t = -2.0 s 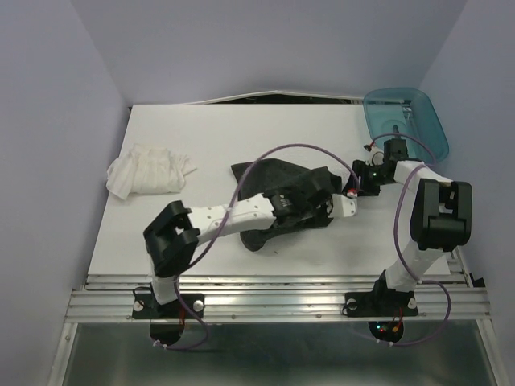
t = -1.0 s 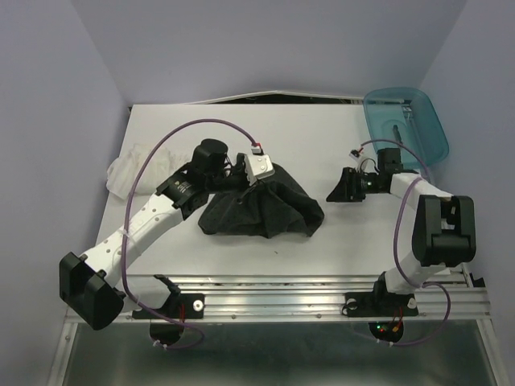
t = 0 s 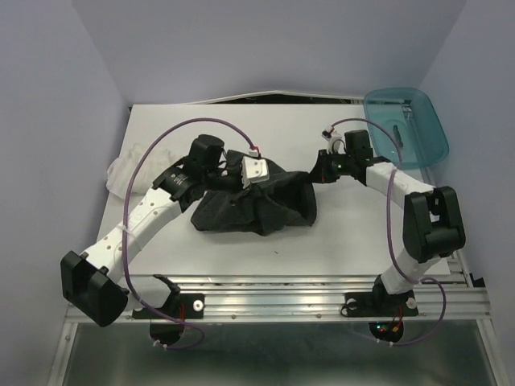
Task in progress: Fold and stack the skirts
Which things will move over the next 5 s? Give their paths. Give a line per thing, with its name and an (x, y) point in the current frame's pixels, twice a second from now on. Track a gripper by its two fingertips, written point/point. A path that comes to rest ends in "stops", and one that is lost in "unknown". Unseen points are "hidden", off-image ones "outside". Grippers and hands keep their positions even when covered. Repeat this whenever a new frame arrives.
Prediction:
dark dotted skirt: (255, 198) (278, 193) (288, 193) (286, 186) (286, 180) (306, 169) (294, 158) (299, 147) (302, 158) (295, 186) (292, 213)
robot's left gripper: (263, 193)/(263, 193) (265, 227)/(265, 227) (284, 195)/(278, 222) (305, 237)/(300, 258) (299, 241)/(299, 241) (245, 163)/(245, 163) (236, 140)/(236, 140) (247, 135)/(247, 135) (224, 122)/(224, 122) (224, 142)/(224, 142) (232, 117)/(252, 132)
robot's right gripper: (306, 179)/(306, 179) (327, 165)/(327, 165) (337, 165)/(337, 165) (338, 164)/(338, 164) (339, 155)/(339, 155) (358, 112)/(358, 112) (366, 98)/(366, 98) (374, 91)/(374, 91) (370, 96)/(370, 96) (377, 115)/(377, 115) (352, 122)/(370, 135)

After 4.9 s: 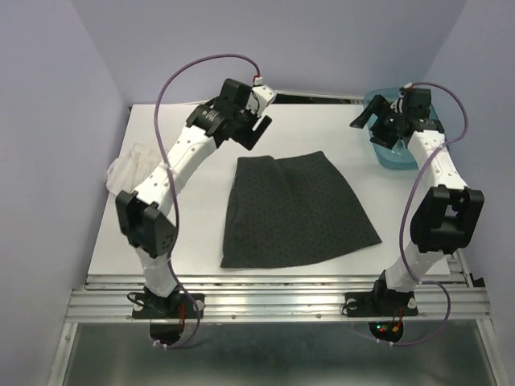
dark dotted skirt: (292, 214) (290, 209) (290, 209) (290, 209) (287, 206) (283, 202) (280, 200) (279, 200) (273, 201) (260, 204) (247, 207)
robot's left gripper: (233, 124)/(252, 139) (218, 141)/(233, 150) (230, 156)/(243, 162) (238, 159)/(247, 163) (239, 160)/(242, 161) (234, 158)/(234, 158) (219, 151)/(227, 155) (219, 151)/(227, 154) (223, 192)/(228, 194) (236, 139)/(243, 142) (221, 132)/(230, 137)
robot's right gripper: (351, 123)/(369, 137) (347, 136)/(362, 139) (332, 156)/(343, 156) (324, 157)/(338, 156) (330, 156)/(342, 155) (334, 154)/(345, 153) (331, 154)/(344, 153) (296, 139)/(303, 137) (310, 163)/(312, 162) (302, 219)/(303, 218) (288, 184)/(290, 183)

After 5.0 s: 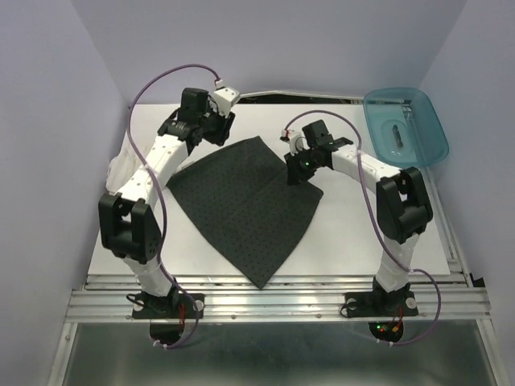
dark dotted skirt: (247, 207) (256, 212) (262, 219) (262, 227) (262, 226) (262, 226) (262, 226) (262, 224) (262, 220) (264, 187) (269, 113)
robot's left gripper: (221, 132)/(230, 137) (218, 190)/(225, 195) (249, 185)/(254, 190) (250, 194)/(254, 200) (244, 152)/(251, 163) (230, 147)/(235, 158) (234, 159)/(234, 159) (234, 158)/(234, 158) (234, 157)/(234, 157) (225, 130)/(225, 130) (213, 64)/(213, 64)
robot's right gripper: (288, 184)/(290, 183) (306, 197)/(306, 197) (306, 228)/(306, 228) (307, 223)/(308, 223) (311, 170)/(319, 164) (314, 179)/(321, 173) (317, 180)/(321, 176) (321, 171)/(328, 165) (319, 181)/(321, 179) (324, 151)/(324, 151) (340, 82)/(340, 82)

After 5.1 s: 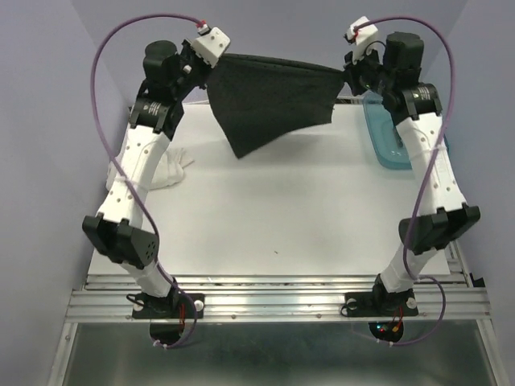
dark dotted skirt: (270, 98) (269, 139) (264, 193) (267, 183) (269, 188) (271, 199) (271, 203) (271, 206) (270, 208) (270, 208) (280, 201)
robot's left gripper: (209, 55)/(209, 55) (188, 92)/(188, 92) (214, 109)/(214, 109) (229, 125)/(229, 125) (220, 131)/(220, 131) (226, 203)/(226, 203) (225, 200)/(225, 200) (223, 211)/(223, 211) (221, 226)/(224, 236) (226, 222)/(228, 225) (232, 206)/(233, 208)
robot's right gripper: (347, 73)/(347, 73) (358, 94)/(358, 94) (337, 134)/(337, 134) (325, 144)/(325, 144) (329, 142)/(329, 142) (326, 196)/(326, 196) (326, 186)/(326, 186) (324, 206)/(324, 206) (321, 216)/(330, 203) (309, 198)/(314, 193) (315, 228)/(322, 221)

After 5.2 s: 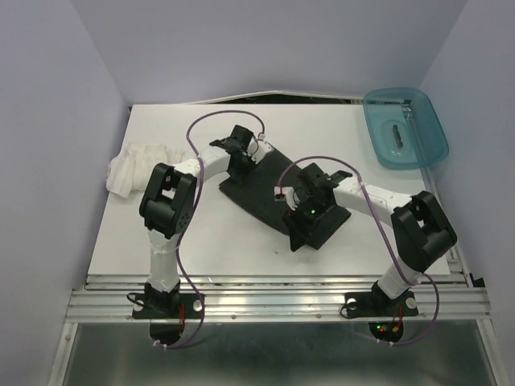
dark dotted skirt: (285, 197) (285, 197) (283, 198) (280, 200) (279, 201) (279, 201) (279, 201) (279, 201) (278, 204) stops
robot's left gripper: (239, 177)/(242, 180) (232, 156)/(237, 160) (239, 206)/(240, 207) (244, 176)/(245, 177) (220, 144)/(231, 157) (242, 230)/(238, 253) (262, 245)/(254, 264) (268, 245)/(263, 260) (266, 249)/(265, 251) (266, 251)/(266, 251) (266, 250)/(261, 265)
robot's right gripper: (292, 249)/(298, 239) (304, 194)/(315, 186) (316, 208)/(329, 202) (299, 234)/(311, 232) (290, 220)/(298, 215) (285, 216)/(291, 212) (284, 220)/(290, 217) (284, 223)/(290, 221) (285, 226)/(291, 224) (285, 225)/(290, 223) (282, 217)/(288, 215)

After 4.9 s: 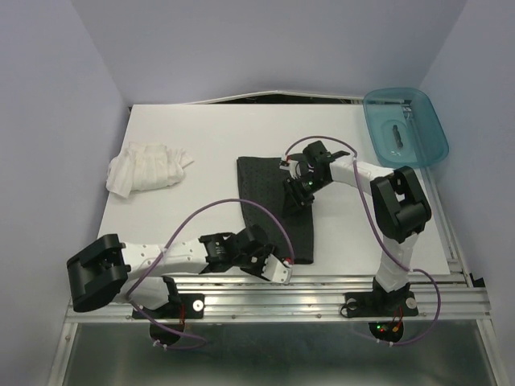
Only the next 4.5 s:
dark dotted skirt: (278, 207) (278, 205) (278, 212) (280, 223) (281, 222) (276, 219) (271, 216) (270, 213) stops
robot's left gripper: (267, 250)/(263, 264) (268, 249)/(263, 263) (266, 255)/(266, 255) (266, 269)/(266, 269) (273, 249)/(273, 250) (274, 211)/(274, 212) (267, 195)/(267, 196) (266, 187)/(267, 188) (267, 188)/(267, 190) (264, 180)/(270, 190)
robot's right gripper: (282, 217)/(288, 214) (283, 221)/(288, 219) (283, 221)/(289, 219) (266, 164)/(275, 158) (273, 180)/(280, 176) (274, 193)/(277, 191) (273, 196)/(276, 194) (273, 197)/(276, 196) (282, 180)/(288, 178) (297, 160)/(303, 159)

